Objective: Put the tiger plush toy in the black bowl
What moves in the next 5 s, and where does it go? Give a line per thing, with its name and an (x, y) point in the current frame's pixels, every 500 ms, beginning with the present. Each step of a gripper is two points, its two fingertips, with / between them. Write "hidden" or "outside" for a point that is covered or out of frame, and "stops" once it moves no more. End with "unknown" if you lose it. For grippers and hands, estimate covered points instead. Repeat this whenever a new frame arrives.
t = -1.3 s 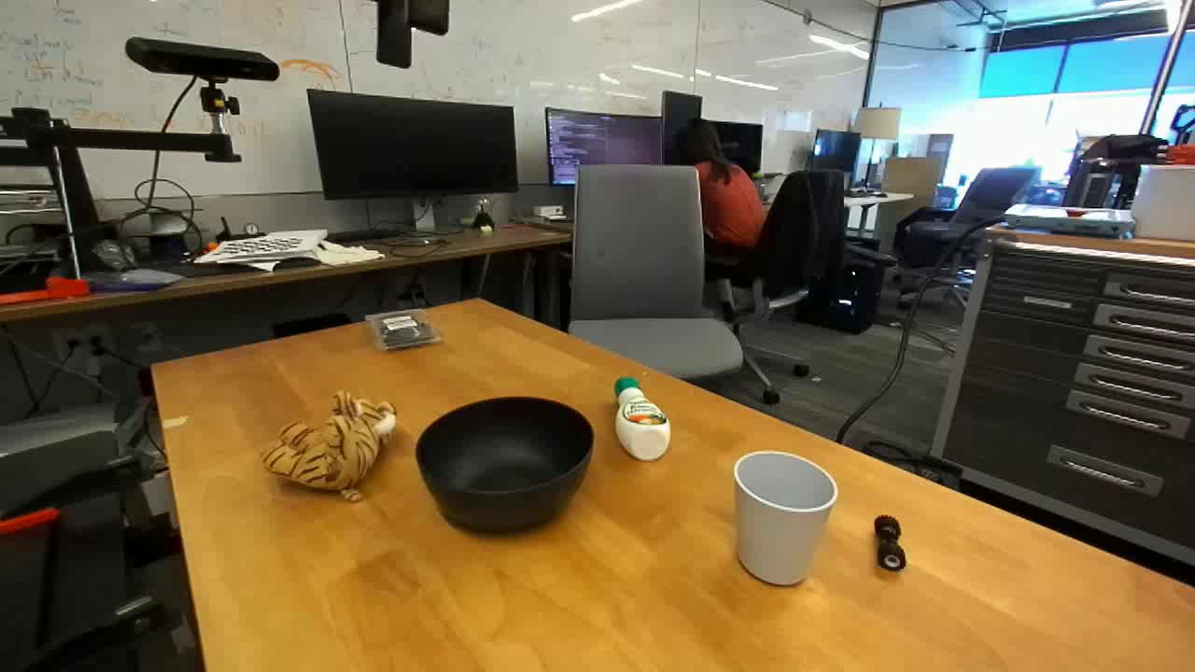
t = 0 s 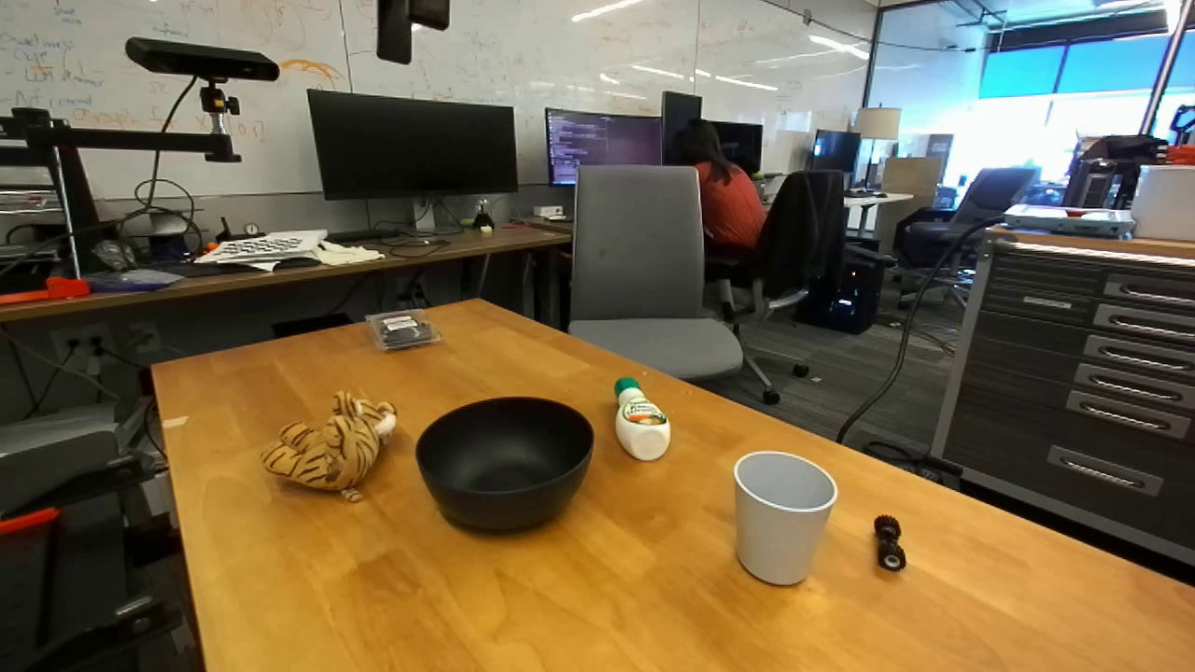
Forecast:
tiger plush toy: (331, 446) (331, 446) (331, 446) (331, 446) (331, 446) (332, 448) (328, 450) (325, 452) (335, 452) (371, 434) (372, 384)
gripper: (428, 23)/(396, 60) (372, 139)/(322, 143) (301, 268)/(233, 255) (359, 262)/(290, 259) (362, 335)/(293, 327) (344, 429)/(276, 416) (331, 479)/(284, 467) (306, 486)/(296, 483) (313, 481)/(308, 480) (343, 447)/(339, 446) (339, 393)/(335, 391)

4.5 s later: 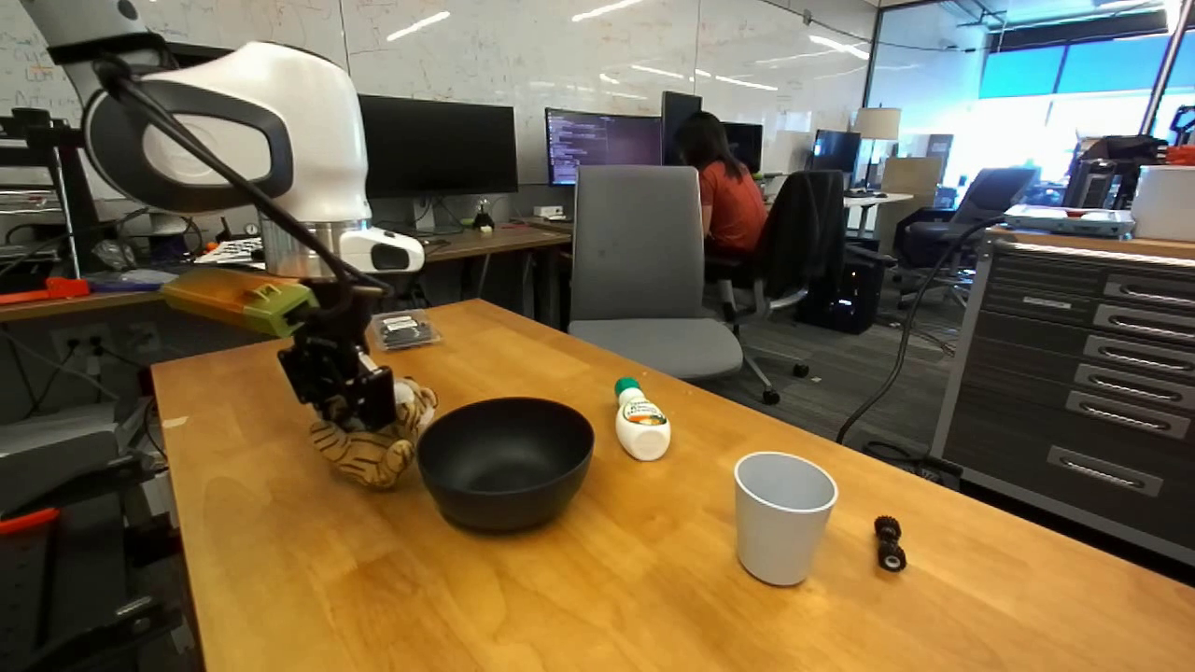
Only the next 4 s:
tiger plush toy: (373, 433) (372, 381) (386, 325) (425, 322) (467, 341) (510, 395) (535, 431) stops
gripper: (344, 444)/(340, 442) (339, 388)/(335, 387) (353, 327)/(350, 326) (379, 323)/(377, 321) (445, 335)/(443, 333) (495, 390)/(495, 390) (509, 432)/(501, 420) (523, 427)/(497, 396) (512, 377)/(474, 349)

